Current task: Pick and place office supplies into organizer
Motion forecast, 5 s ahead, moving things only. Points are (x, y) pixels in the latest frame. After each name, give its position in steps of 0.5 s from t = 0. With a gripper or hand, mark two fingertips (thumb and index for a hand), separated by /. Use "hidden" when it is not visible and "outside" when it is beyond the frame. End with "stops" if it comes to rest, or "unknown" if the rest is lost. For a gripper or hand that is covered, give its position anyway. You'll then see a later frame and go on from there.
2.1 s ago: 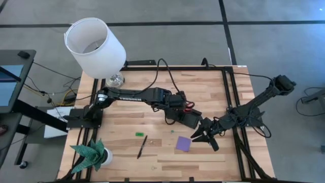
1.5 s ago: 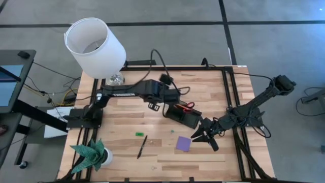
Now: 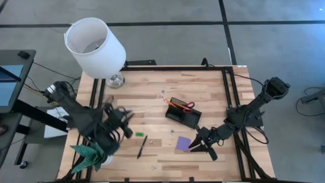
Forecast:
black pen: (142, 147) (142, 147) (142, 147) (142, 147) (143, 147) (148, 146) (153, 143) (154, 131) (154, 107) hidden hidden
robot's left gripper: (132, 110)/(134, 112) (141, 132)/(142, 134) (141, 144)/(142, 146) (138, 153)/(139, 155) (139, 153)/(140, 155) (143, 152)/(145, 154) (147, 144)/(149, 146) (150, 136)/(150, 136) (153, 111)/(153, 111) (149, 93)/(149, 93) (159, 97)/(159, 97)
robot's right gripper: (190, 151)/(188, 148) (184, 140)/(183, 137) (180, 132)/(180, 129) (181, 132)/(180, 129) (181, 132)/(180, 129) (181, 132)/(180, 129) (181, 132)/(180, 129) (180, 132)/(180, 129) (191, 139)/(190, 136) (188, 133)/(186, 130) (188, 134)/(186, 130)

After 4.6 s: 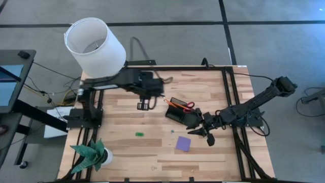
robot's left gripper: (150, 94)/(149, 94) (160, 97)/(159, 97) (163, 98)/(163, 98) (163, 94)/(163, 95) (164, 98)/(164, 98) (167, 97)/(166, 97) (165, 97)/(164, 98) (168, 96)/(167, 97) (171, 98)/(168, 101) (163, 96)/(162, 100) (144, 84)/(145, 89)

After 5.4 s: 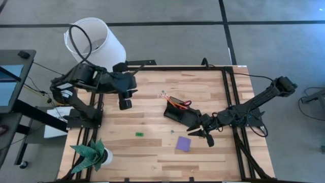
robot's left gripper: (136, 85)/(137, 90) (139, 90)/(139, 95) (142, 92)/(142, 97) (146, 90)/(146, 95) (149, 86)/(149, 91) (150, 88)/(151, 93) (150, 88)/(151, 93) (150, 88)/(151, 93) (150, 88)/(151, 93) (149, 94)/(149, 99) (143, 99)/(144, 104)

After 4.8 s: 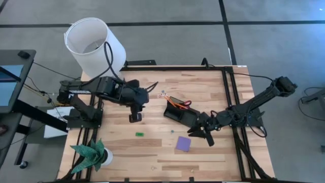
robot's left gripper: (144, 102)/(145, 107) (135, 97)/(137, 101) (136, 102)/(140, 105) (151, 96)/(153, 99) (151, 93)/(153, 96) (154, 93)/(155, 97) (160, 93)/(161, 99) (161, 93)/(162, 100) (158, 95)/(160, 101) (158, 98)/(158, 99) (159, 97)/(159, 97)
robot's right gripper: (188, 135)/(187, 132) (186, 131)/(185, 128) (185, 127)/(184, 124) (187, 122)/(186, 118) (182, 116)/(182, 113) (179, 106)/(180, 103) (184, 117)/(184, 114) (185, 121)/(185, 118) (190, 133)/(189, 130) (193, 137)/(191, 134) (193, 137)/(191, 134)

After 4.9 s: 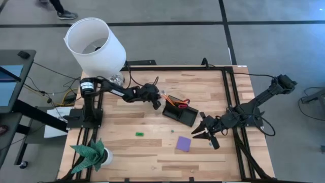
robot's left gripper: (159, 97)/(159, 98) (155, 97)/(155, 97) (149, 94)/(149, 94) (141, 89)/(145, 93) (141, 91)/(144, 95) (142, 94)/(143, 95) (150, 97)/(150, 97) (160, 104)/(160, 105) (166, 108)/(166, 108) (171, 110)/(171, 111) (169, 109)/(170, 112)
robot's right gripper: (193, 137)/(191, 134) (193, 137)/(191, 134) (192, 137)/(191, 134) (189, 130)/(188, 127) stops

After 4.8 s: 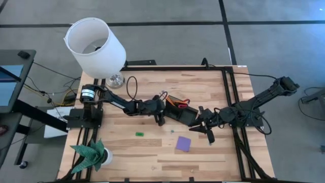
passerby's hand: outside outside outside outside outside outside (286, 113)/(284, 117) (296, 54)/(294, 58) (314, 28)/(312, 31) outside outside
robot's left gripper: (171, 109)/(171, 112) (170, 107)/(171, 111) (154, 96)/(156, 100) (162, 90)/(164, 94) (162, 88)/(164, 91) (161, 88)/(163, 90) (161, 88)/(164, 91) (165, 90)/(169, 92) (166, 93)/(166, 93) (163, 99)/(163, 99) (160, 104)/(160, 104)
robot's right gripper: (189, 129)/(188, 126) (189, 129)/(188, 126) (189, 130)/(188, 127) (189, 130)/(188, 126) (189, 130)/(188, 126) (189, 129)/(188, 126) (188, 129)/(188, 125) (186, 123)/(186, 120) (188, 127)/(187, 124) (191, 133)/(190, 130) (191, 134)/(190, 131)

